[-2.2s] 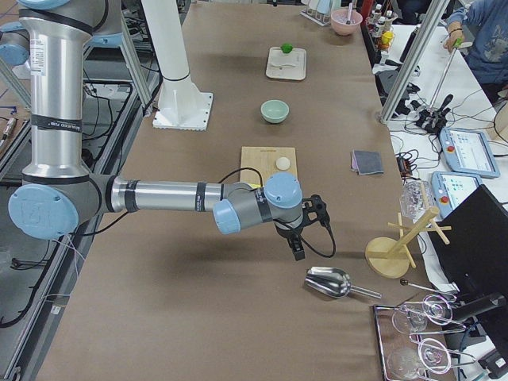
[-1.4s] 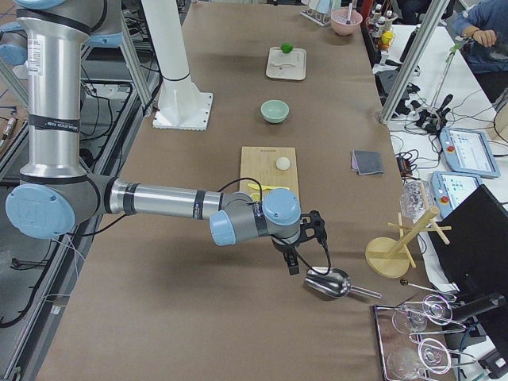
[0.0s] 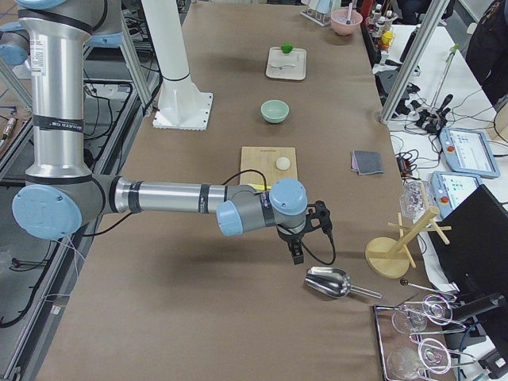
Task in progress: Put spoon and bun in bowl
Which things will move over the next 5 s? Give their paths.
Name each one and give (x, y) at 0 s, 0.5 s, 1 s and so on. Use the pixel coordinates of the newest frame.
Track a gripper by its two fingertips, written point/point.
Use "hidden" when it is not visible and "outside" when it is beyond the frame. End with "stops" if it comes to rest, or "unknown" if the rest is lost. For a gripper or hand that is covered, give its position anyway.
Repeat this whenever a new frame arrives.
white spoon: (282, 66) (282, 66) (282, 66) (282, 66) (282, 66) (282, 66) (282, 66) (282, 66) (282, 69) (282, 76) (280, 87)
robot's left gripper: outside/(278, 2) (281, 9)/(280, 12) (283, 33)/(284, 37) (285, 51)/(286, 57) (285, 57)/(285, 63) (285, 60)/(285, 65) (283, 63)/(283, 67) (282, 64)/(282, 66) (286, 66)/(286, 67) (287, 74)/(287, 76) (280, 90)/(281, 91)
robot's right gripper: (289, 230)/(296, 257) (293, 198)/(300, 222) (288, 168)/(294, 189) (285, 157)/(290, 176) (283, 154)/(289, 172) stops

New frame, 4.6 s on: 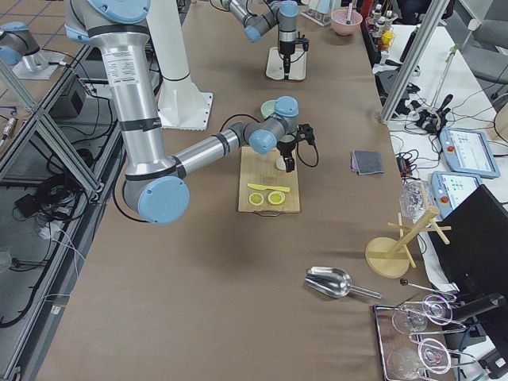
white bun: (283, 164) (283, 164) (283, 160) (285, 153) (285, 145) (275, 121) (269, 106) hidden hidden (270, 113) (270, 113)
white spoon: (283, 77) (279, 89) hidden hidden hidden hidden (283, 109) hidden hidden (283, 109) (283, 109)
robot's left gripper: (285, 78)/(285, 79) (280, 92)/(280, 93) (281, 100)/(281, 102) (281, 101)/(282, 105) (283, 87)/(284, 95) (285, 55)/(284, 61) (290, 40)/(289, 46) (290, 37)/(289, 44) (287, 22)/(286, 30) (284, 10)/(281, 18) (280, 8)/(280, 13)
robot's right gripper: (283, 155)/(288, 171) (281, 155)/(287, 169) (280, 158)/(284, 168) (281, 162)/(282, 163) (284, 143)/(284, 144) (275, 111)/(275, 112) (269, 100)/(269, 103) (271, 95)/(271, 110) (281, 122)/(283, 139) (279, 167)/(285, 187) (283, 216)/(293, 239)

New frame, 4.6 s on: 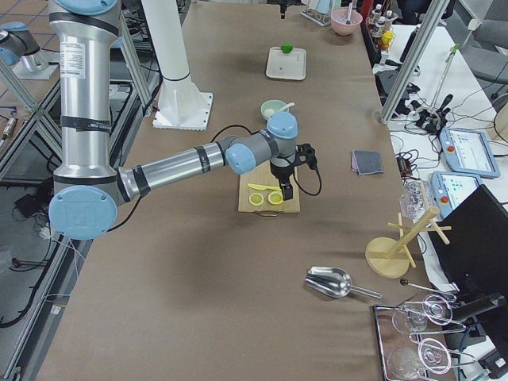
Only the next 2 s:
robot's left gripper: (282, 10)/(280, 17) (280, 7)/(280, 12) (280, 4)/(280, 10) stops
robot's right gripper: (279, 178)/(286, 198) (283, 225)/(293, 248) (281, 234)/(291, 259) (284, 231)/(293, 256) (281, 236)/(290, 263)

